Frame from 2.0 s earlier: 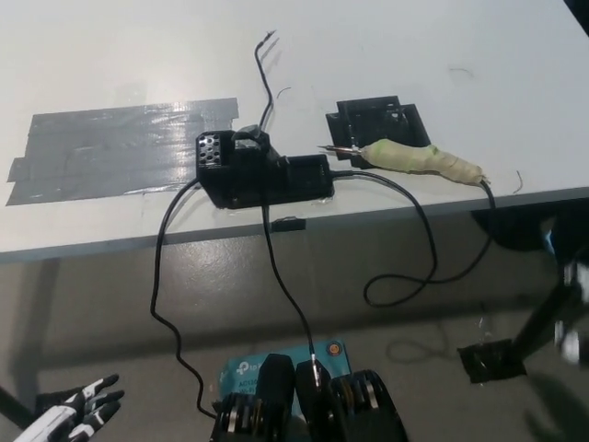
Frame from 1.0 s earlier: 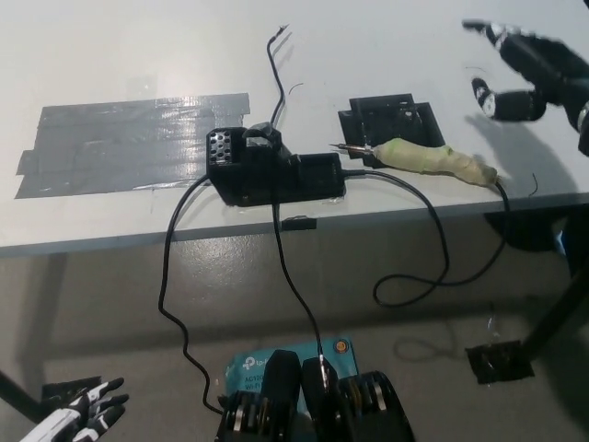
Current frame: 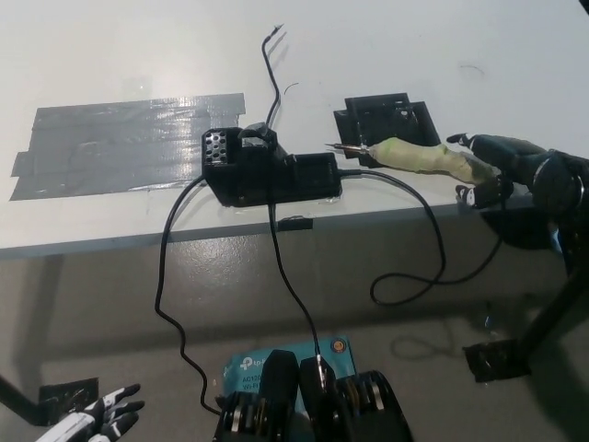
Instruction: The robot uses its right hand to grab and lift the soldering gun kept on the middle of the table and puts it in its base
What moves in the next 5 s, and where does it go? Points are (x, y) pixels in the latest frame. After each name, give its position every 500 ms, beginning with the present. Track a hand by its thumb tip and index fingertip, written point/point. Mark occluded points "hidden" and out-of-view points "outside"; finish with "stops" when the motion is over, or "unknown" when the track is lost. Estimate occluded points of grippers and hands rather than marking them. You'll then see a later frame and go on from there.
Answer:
soldering iron with yellow-green taped handle: (421, 158) (419, 159) (421, 158) (406, 161) (406, 161) (406, 161) (408, 153) (411, 148) (408, 154) (412, 159) (421, 152)
left robot hand: (137, 415)/(140, 387) (146, 421)/(149, 393) (150, 422)/(154, 394) (163, 433)/(167, 404) (171, 434)/(175, 403) (191, 425)/(196, 390) (211, 415)/(216, 381) (210, 415)/(215, 380) (212, 413)/(217, 379) (210, 420)/(215, 382) (204, 423)/(211, 388)
right robot hand: (459, 190)/(447, 140) (439, 186)/(440, 141) (441, 190)/(442, 146) (421, 188)/(424, 146) (420, 186)/(422, 144) (419, 179)/(415, 143) (429, 172)/(428, 137) (431, 168)/(429, 134) (430, 170)/(420, 140) (433, 173)/(424, 144) (447, 172)/(439, 141)

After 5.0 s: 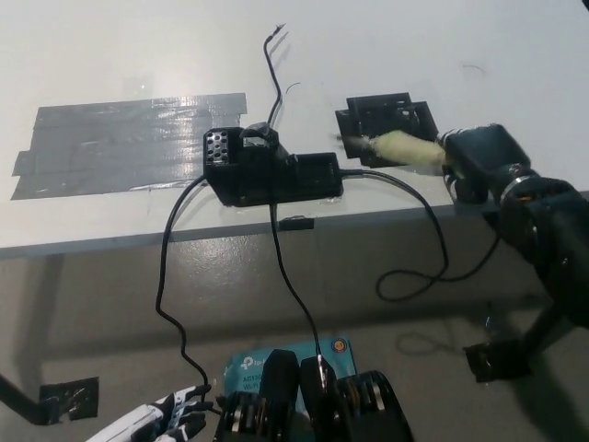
soldering iron with yellow-green taped handle: (421, 152) (423, 120) (399, 134) (401, 109) (406, 59) (386, 70) (378, 89) (370, 109) (364, 120) (360, 123) (348, 131)
left robot hand: (204, 423)/(211, 388) (202, 427)/(207, 389) (202, 427)/(207, 390) (202, 427)/(207, 390) (202, 432)/(206, 394) (201, 433)/(205, 395) (201, 434)/(205, 395) (201, 431)/(207, 391) (202, 430)/(209, 391) (205, 437)/(212, 397) (208, 440)/(214, 406)
right robot hand: (447, 172)/(439, 141) (449, 141)/(438, 108) (431, 150)/(410, 112) (437, 124)/(408, 90) (443, 74)/(420, 42) (424, 84)/(398, 53) (419, 103)/(389, 70) (416, 125)/(382, 90) (408, 135)/(376, 99) (402, 138)/(371, 103) (388, 146)/(358, 112)

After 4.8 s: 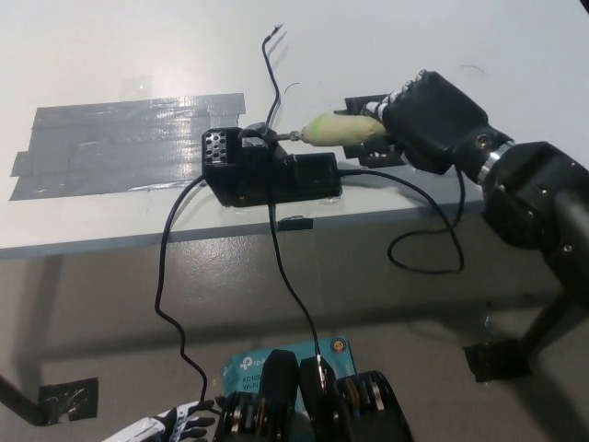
soldering iron with yellow-green taped handle: (352, 129) (341, 134) (332, 102) (336, 125) (329, 123) (313, 108) (309, 116) (342, 119) (341, 121) (324, 120) (308, 119)
left robot hand: (207, 440)/(214, 403) (209, 440)/(215, 410) (218, 440)/(225, 401) (221, 440)/(229, 399) (227, 438)/(235, 397) (233, 432)/(243, 393) (239, 432)/(250, 394) (237, 432)/(248, 394) (237, 427)/(248, 389) (242, 427)/(250, 387) (245, 426)/(252, 385)
right robot hand: (393, 144)/(363, 110) (381, 150)/(351, 115) (375, 108)/(341, 76) (376, 134)/(345, 103) (368, 134)/(339, 103) (354, 117)/(325, 86) (352, 124)/(320, 94) (384, 127)/(354, 96) (382, 129)/(352, 98) (365, 126)/(334, 97) (349, 124)/(316, 95)

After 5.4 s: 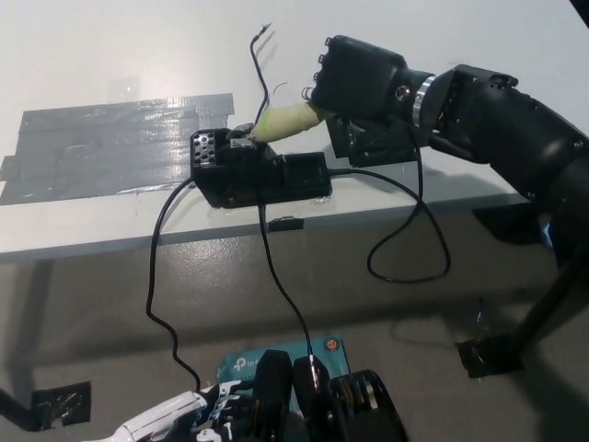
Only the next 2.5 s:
soldering iron with yellow-green taped handle: (297, 118) (289, 111) (292, 112) (294, 118) (306, 110) (308, 109)
left robot hand: (248, 424)/(255, 383) (248, 425)/(256, 384) (248, 426)/(256, 385) (248, 427)/(255, 388) (247, 439)/(254, 398) (244, 440)/(248, 415)
right robot hand: (338, 122)/(305, 94) (329, 116)/(263, 69) (324, 123)/(269, 68) (323, 132)/(274, 72) (307, 149)/(255, 77) (513, 146)/(478, 57)

